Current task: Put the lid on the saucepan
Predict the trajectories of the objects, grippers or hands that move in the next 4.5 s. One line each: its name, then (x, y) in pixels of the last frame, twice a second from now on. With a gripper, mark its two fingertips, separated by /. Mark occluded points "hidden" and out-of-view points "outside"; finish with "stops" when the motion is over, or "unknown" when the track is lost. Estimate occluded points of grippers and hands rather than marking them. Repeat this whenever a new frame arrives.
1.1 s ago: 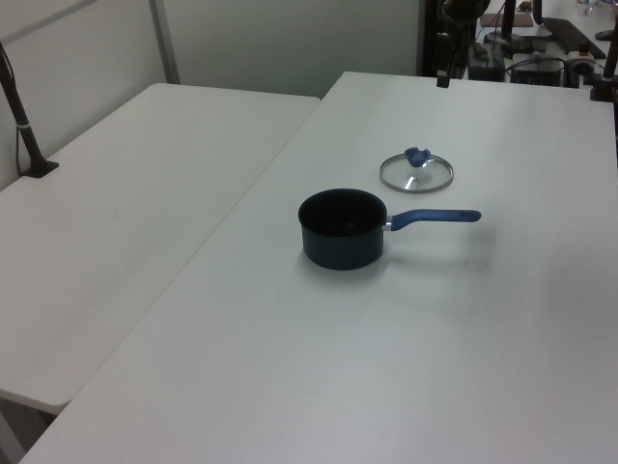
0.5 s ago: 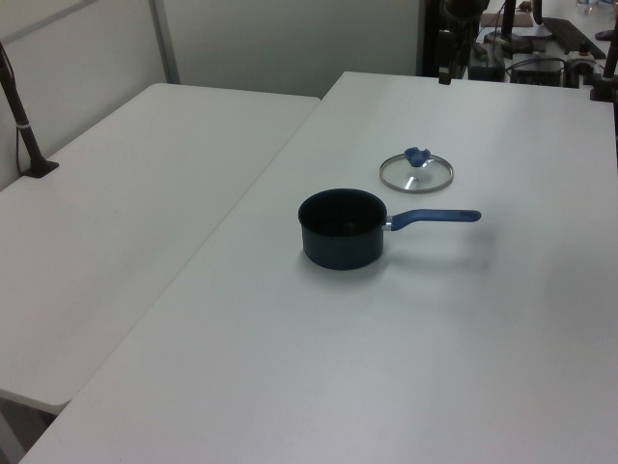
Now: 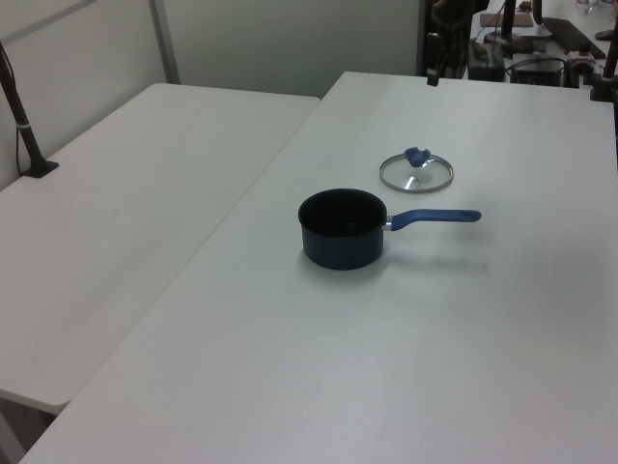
glass lid with blue knob: (416, 171) (416, 171) (416, 171) (414, 166) (405, 142) (378, 151) (353, 192) (342, 209) stops
gripper: (452, 69)/(432, 86) (430, 121)/(409, 138) (428, 148)/(411, 166) (423, 153)/(411, 166) (419, 124)/(406, 136) (386, 123)/(372, 137) (359, 176)/(344, 192) (349, 190)/(334, 206) (345, 189)/(329, 208) (356, 140)/(331, 164)

